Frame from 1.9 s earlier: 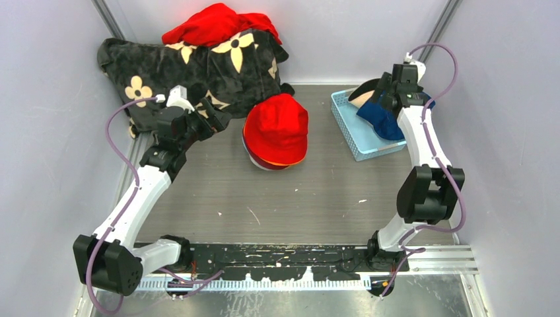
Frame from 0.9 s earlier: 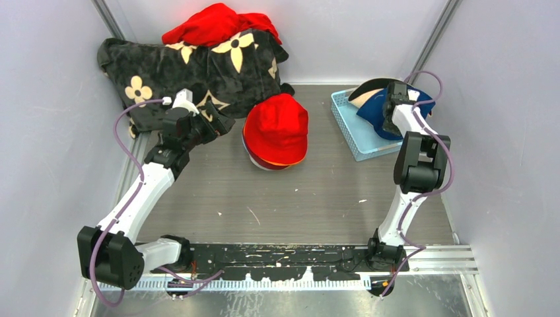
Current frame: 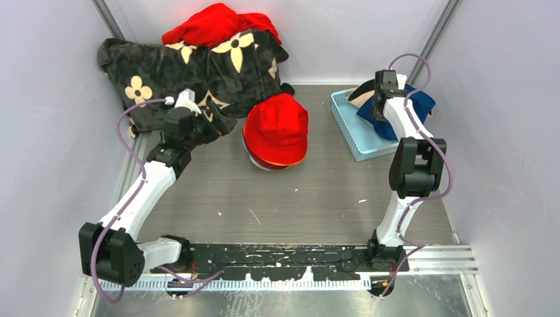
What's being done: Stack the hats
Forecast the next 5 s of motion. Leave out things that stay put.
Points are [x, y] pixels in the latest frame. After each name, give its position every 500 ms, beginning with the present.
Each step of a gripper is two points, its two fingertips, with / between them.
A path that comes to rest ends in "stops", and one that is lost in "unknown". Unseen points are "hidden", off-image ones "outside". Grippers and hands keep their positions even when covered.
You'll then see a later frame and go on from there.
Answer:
blue bucket hat: [396, 111] [396, 109] [374, 90] [355, 70] [337, 62] [320, 82] [300, 110] [286, 112] [282, 119] [282, 123] [282, 123]
robot's left gripper: [215, 129]/[235, 120] [216, 131]/[236, 121] [216, 131]/[236, 121] [211, 127]/[231, 118] [207, 130]/[227, 122] [199, 132]/[220, 124] [195, 137]/[216, 129] [196, 137]/[218, 129] [204, 132]/[225, 123] [216, 119]/[236, 111] [237, 119]/[250, 110]
robot's right gripper: [380, 119]/[395, 122] [385, 130]/[396, 132] [385, 118]/[385, 118] [370, 59]/[370, 60] [340, 53]/[341, 53] [335, 69]/[335, 69] [312, 104]/[313, 104] [291, 99]/[291, 99] [277, 86]/[279, 87] [297, 81]/[307, 84] [319, 110]/[329, 115]

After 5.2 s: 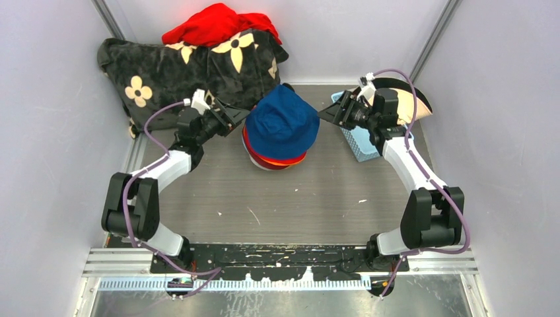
robot's left gripper: [242, 120]/[249, 111] [249, 120]/[253, 114] [249, 119]/[250, 119] [248, 122]/[248, 121] [248, 123]/[248, 122] [247, 122]/[248, 121] [240, 127]/[243, 123] [213, 115]/[223, 108] [210, 120]/[221, 113] stops
robot's right gripper: [318, 114]/[327, 118] [317, 114]/[326, 118] [317, 117]/[326, 121] [312, 124]/[318, 128] [310, 122]/[310, 122] [311, 134]/[311, 135] [313, 133]/[316, 136] [355, 90]/[368, 95] [371, 115]/[386, 118] [376, 120]/[391, 122] [368, 118]/[383, 121]

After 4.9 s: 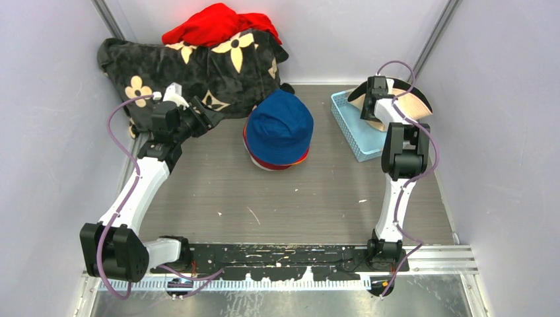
beige bucket hat: [389, 105] [390, 100] [388, 89] [364, 63] [339, 57] [315, 87] [280, 109] [278, 105] [282, 107] [283, 117] [283, 116]
light blue plastic basket: [370, 123] [370, 123] [368, 123] [356, 125] stops
robot's left gripper: [211, 121]/[222, 114] [211, 122]/[222, 115] [214, 123]/[225, 116] [212, 120]/[223, 114] [207, 121]/[218, 115] [204, 125]/[215, 119] [202, 129]/[213, 124] [202, 131]/[213, 126] [212, 125]/[223, 119] [233, 118]/[244, 113] [243, 112]/[253, 108]
robot's right gripper: [369, 119]/[385, 122] [374, 119]/[377, 119] [377, 101]/[378, 101] [370, 47]/[371, 47] [352, 49]/[353, 49] [336, 71]/[336, 71] [296, 96]/[296, 96] [284, 79]/[285, 79] [293, 70]/[293, 70] [289, 86]/[293, 89] [302, 73]/[308, 78]

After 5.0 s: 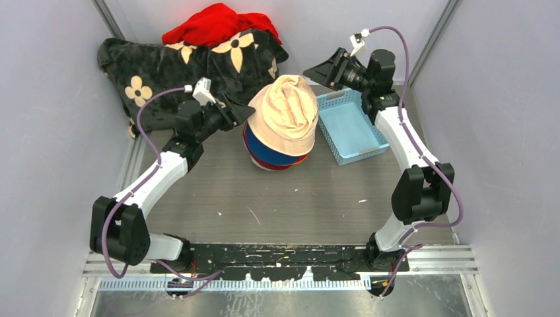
robot's left gripper: [244, 113]/[254, 108] [247, 115]/[252, 111] [254, 111]/[254, 109] [239, 115]/[239, 115] [243, 116]/[243, 115] [248, 115]/[249, 115] [250, 115]/[250, 115] [249, 114]/[249, 114] [244, 104]/[244, 104] [246, 105]/[247, 105] [248, 113]/[248, 112]
robot's right gripper: [304, 73]/[311, 77] [320, 73]/[327, 78] [321, 80]/[327, 84] [321, 95]/[328, 100] [319, 104]/[325, 108] [306, 89]/[307, 92] [297, 90]/[297, 91] [300, 88]/[300, 88] [313, 78]/[313, 78] [324, 87]/[324, 87] [322, 100]/[322, 100]

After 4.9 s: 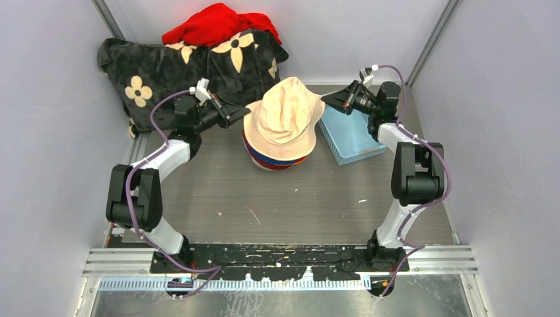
beige bucket hat: [283, 119] [280, 128] [277, 128] [277, 130] [277, 133] [277, 134] [277, 134] [279, 133] stops
robot's left gripper: [248, 110]/[248, 110] [243, 122]/[243, 122] [243, 125]/[243, 124] [241, 123]/[241, 122] [229, 128]/[232, 124] [217, 125]/[224, 119] [240, 146]/[249, 143] [248, 147]/[258, 144] [237, 143]/[249, 139] [205, 135]/[227, 126] [216, 141]/[233, 129]
robot's right gripper: [323, 98]/[323, 99] [314, 108]/[314, 108] [311, 111]/[311, 112] [312, 122]/[312, 122] [321, 120]/[324, 123] [327, 113]/[335, 116] [308, 145]/[316, 145] [294, 154]/[302, 154] [296, 152]/[307, 153] [334, 118]/[357, 123] [325, 119]/[342, 124]

